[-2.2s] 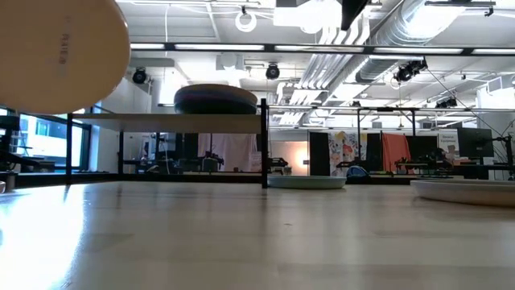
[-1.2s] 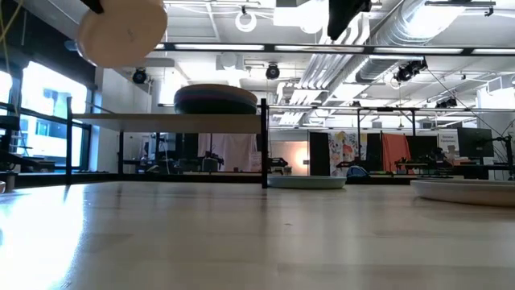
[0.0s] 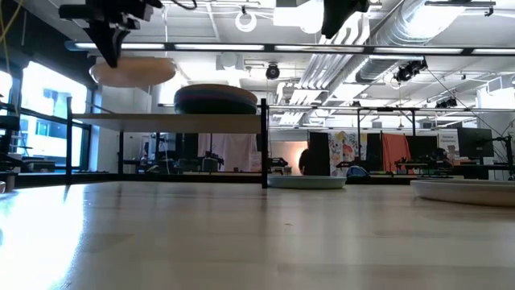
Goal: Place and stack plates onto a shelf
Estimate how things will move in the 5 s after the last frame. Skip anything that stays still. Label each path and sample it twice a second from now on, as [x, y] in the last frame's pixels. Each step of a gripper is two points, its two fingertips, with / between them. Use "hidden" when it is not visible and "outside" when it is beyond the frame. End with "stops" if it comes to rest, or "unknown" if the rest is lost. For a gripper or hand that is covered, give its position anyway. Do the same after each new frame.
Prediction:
orange plate: [133, 72] [131, 85] [134, 98] [138, 107] [142, 109] [140, 109] stops
robot's left gripper: [116, 67]/[116, 67] [118, 86]/[118, 86] [117, 94]/[117, 94] [123, 104]/[123, 104] [130, 107]/[130, 107] [131, 107]/[130, 107] [123, 105]/[120, 105] [121, 99]/[118, 99] [123, 75]/[122, 73] [154, 38]/[152, 31] [150, 30]/[147, 22]
robot's right gripper: [325, 35]/[327, 38] [325, 35]/[328, 38] [325, 35]/[328, 38] [325, 35]/[328, 38] [325, 35]/[328, 38] [325, 35]/[328, 38] [327, 36]/[329, 38] [340, 35]/[342, 38] [352, 13]/[355, 17] [367, 4]/[371, 10] [386, 6]/[390, 12]

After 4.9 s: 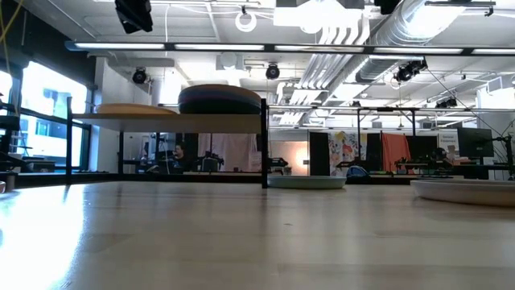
beige plate: [478, 193] [478, 193] [478, 193] [478, 193] [478, 193] [478, 191] [476, 179] [416, 133] [358, 90] [316, 72] [300, 74]
robot's left gripper: [150, 31]/[148, 23] [150, 31]/[148, 24] [150, 32]/[148, 24] [150, 32]/[148, 24] [150, 32]/[148, 24] [150, 32]/[148, 24] [150, 32]/[148, 24] [150, 32]/[148, 24] [150, 32]/[148, 24] [151, 38]/[152, 30] [131, 57]/[137, 48]
robot's right gripper: [382, 6]/[387, 12] [367, 17]/[371, 21] [429, 77]/[435, 81] [438, 126]/[445, 132] [461, 171]/[468, 174] [483, 205]/[490, 207] [471, 184]/[471, 185] [397, 92]/[397, 92] [352, 26]/[352, 26] [327, 10]/[327, 10] [324, 24]/[324, 24]

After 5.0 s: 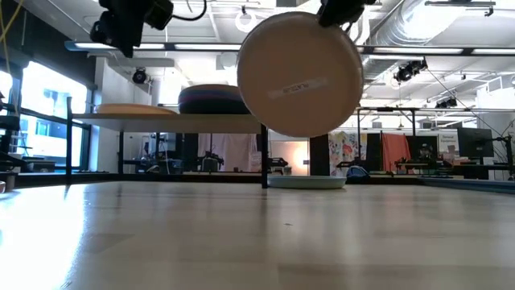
beige plate: [300, 74] [268, 50] [258, 35] [255, 30] [254, 31] [253, 28] [250, 24] [235, 20] [203, 25] [176, 45] [152, 63]
robot's left gripper: [131, 57]/[137, 48] [130, 49]/[141, 41] [168, 44]/[179, 34] [190, 55]/[201, 44] [186, 50]/[198, 38] [190, 50]/[195, 45] [192, 53]/[194, 52] [189, 51]/[190, 49] [161, 45]/[162, 44] [139, 47]/[140, 46] [107, 61]/[108, 61]
robot's right gripper: [324, 24]/[324, 24] [319, 24]/[319, 24] outside outside [311, 3]/[311, 3] [309, 5]/[309, 5] [306, 12]/[303, 13] [314, 12]/[302, 14] [328, 9]/[317, 11] [330, 22]/[321, 25] [329, 25]/[321, 29]

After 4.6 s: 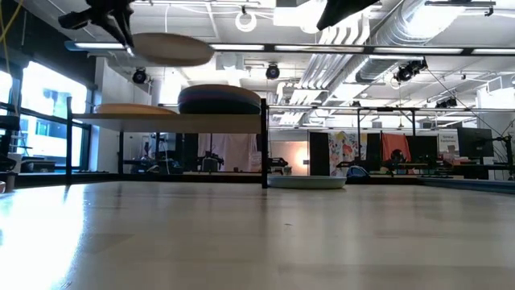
beige plate: [171, 49] [147, 66] [140, 84] [137, 94] [136, 99] [136, 107] stops
robot's left gripper: [132, 50]/[134, 50] [105, 63]/[107, 63] [98, 76]/[99, 76] [101, 88]/[102, 88] [99, 89]/[103, 89] [103, 88]/[111, 87] [107, 70]/[113, 67] [128, 46]/[134, 41] [122, 29]/[127, 23] [125, 27]/[130, 20] [131, 39]/[135, 33]
robot's right gripper: [329, 24]/[321, 27] [330, 25]/[322, 29] [331, 25]/[324, 30] [332, 26]/[324, 31] [333, 27]/[325, 32] [333, 27]/[325, 32] [343, 68]/[336, 71] [320, 114]/[315, 113] [318, 157]/[314, 155] [324, 184]/[321, 181] [328, 188]/[327, 187]

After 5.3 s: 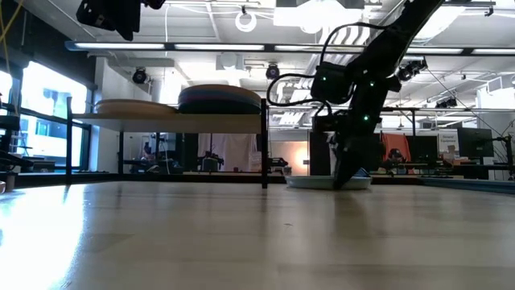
pale green plate: [328, 182] [332, 172] [302, 122] [273, 60] [264, 61] [261, 67] [259, 69] [257, 70] [256, 66] [254, 63] [252, 60]
robot's left gripper: [131, 40]/[135, 33] [131, 40]/[137, 34] [140, 49]/[147, 44] [154, 47]/[161, 41] [174, 64]/[181, 59] [187, 78]/[195, 73] [192, 81]/[200, 76] [192, 84]/[200, 79] [193, 84]/[198, 80] [197, 83]/[197, 83] [197, 84]/[197, 84]
robot's right gripper: [334, 188]/[334, 188] [350, 169]/[350, 169] [343, 114]/[343, 114] [313, 30]/[313, 30] [312, 33]/[312, 33] [306, 47]/[306, 47] [304, 47]/[304, 47] [303, 51]/[303, 51] [296, 46]/[296, 46] [288, 38]/[288, 38] [290, 40]/[288, 41]

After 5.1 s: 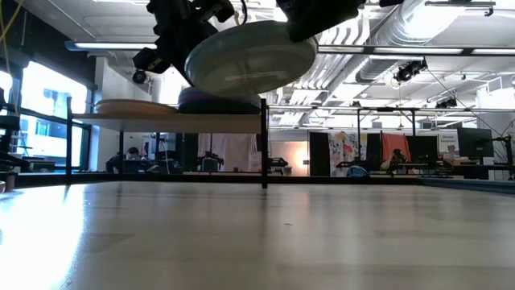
pale green plate: [251, 59] [216, 53] [179, 29] [158, 50] [141, 71] [139, 86] [138, 95] [137, 97] [136, 99] stops
robot's left gripper: [196, 84]/[196, 84] [174, 80]/[174, 80] [142, 54]/[142, 54] [114, 55]/[114, 55] [97, 62]/[97, 62] [97, 75]/[97, 75] [101, 85]/[102, 85] [100, 90]/[106, 91] [91, 89]/[100, 90] [100, 88]/[109, 88] [81, 97]/[90, 98]
robot's right gripper: [291, 41]/[286, 42] [309, 32]/[299, 33] [318, 29]/[308, 30] [317, 28]/[308, 30] [321, 30]/[313, 33] [322, 31]/[313, 34] [327, 35]/[318, 38] [332, 40]/[323, 43] stops

